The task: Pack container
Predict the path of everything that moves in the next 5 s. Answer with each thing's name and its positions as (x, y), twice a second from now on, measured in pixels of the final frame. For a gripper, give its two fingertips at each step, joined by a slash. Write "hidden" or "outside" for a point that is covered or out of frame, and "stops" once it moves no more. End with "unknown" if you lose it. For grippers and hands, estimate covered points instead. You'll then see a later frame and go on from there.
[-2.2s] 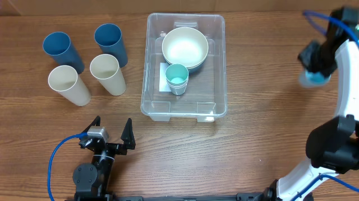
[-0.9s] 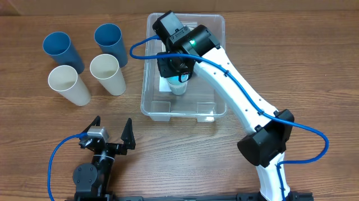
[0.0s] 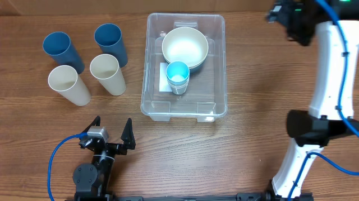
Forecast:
tall cream cup: (108, 74) (108, 74) (108, 74) (108, 74) (108, 74) (108, 74) (116, 75) (153, 71) (191, 67) hidden hidden
robot's left gripper: (100, 117)/(129, 119) (100, 117)/(129, 119) (100, 117)/(129, 119) (90, 116)/(122, 118) (92, 68)/(124, 68) (109, 72)/(128, 74) (122, 77)/(122, 77) (126, 60)/(126, 60) (216, 87)/(216, 87) (221, 106)/(221, 106) (212, 100)/(231, 123)
robot's right gripper: (272, 19)/(295, 35) (296, 17)/(321, 36) stops

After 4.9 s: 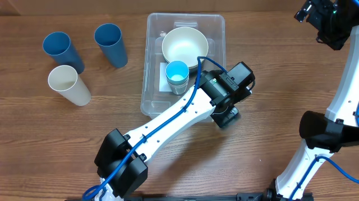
tall cream cup: (69, 85) (69, 85) (69, 85) (70, 84) (76, 81) (107, 72) (210, 55) (211, 84) (210, 89) (209, 90) (208, 92)
robot's left gripper: (213, 103)/(228, 121) (220, 75)/(243, 98) (91, 56)/(126, 48) (61, 83)/(91, 72) (85, 84)/(86, 84) (102, 59)/(102, 59) (211, 71)/(211, 71) (209, 85)/(209, 86) (208, 91)/(208, 91) (202, 82)/(216, 99) (85, 25)/(118, 25)

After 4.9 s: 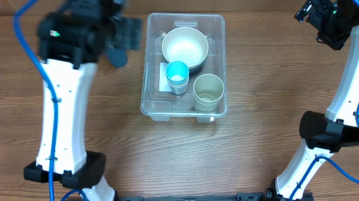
tall dark blue cup: (111, 45) (110, 43) (108, 41) (117, 50) (142, 74) (161, 93) (162, 94) (162, 94) (163, 95) (162, 94) (160, 92)
robot's left gripper: (106, 29)/(139, 33) (107, 41)/(132, 42) (122, 44)/(122, 44) (131, 38)/(131, 38) (171, 86)/(171, 86) (167, 105)/(167, 105) (164, 105)/(166, 106) (160, 99)/(173, 106) (167, 97)/(168, 98) (162, 104)/(163, 104) (163, 102)/(163, 102)

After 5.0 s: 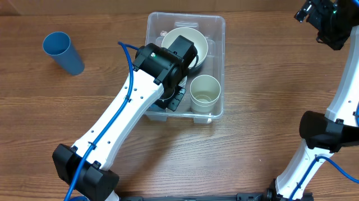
tall dark blue cup: (63, 53) (63, 53) (63, 53) (63, 53) (63, 53) (74, 59) (127, 76) (159, 86) stops
robot's left gripper: (163, 102)/(163, 102) (164, 102)/(165, 102) (162, 99)/(169, 103) (136, 52)/(163, 59) (63, 51)/(90, 43) (81, 49)/(81, 49) (168, 65)/(168, 65) (165, 75)/(165, 75) (159, 73)/(171, 80) (109, 72)/(151, 75) (76, 111)/(121, 124)

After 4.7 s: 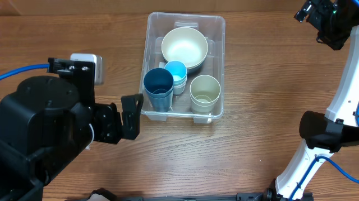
robot's left gripper: (97, 92)/(141, 97) (63, 100)/(110, 108) (105, 105)/(138, 117) (114, 115)/(142, 127) stops
robot's right gripper: (296, 17)/(321, 36) (296, 17)/(321, 36) (296, 17)/(321, 36) (296, 17)/(321, 36) (295, 17)/(320, 36) outside (259, 90)/(291, 87) (251, 111)/(280, 107) (247, 115)/(274, 111) stops

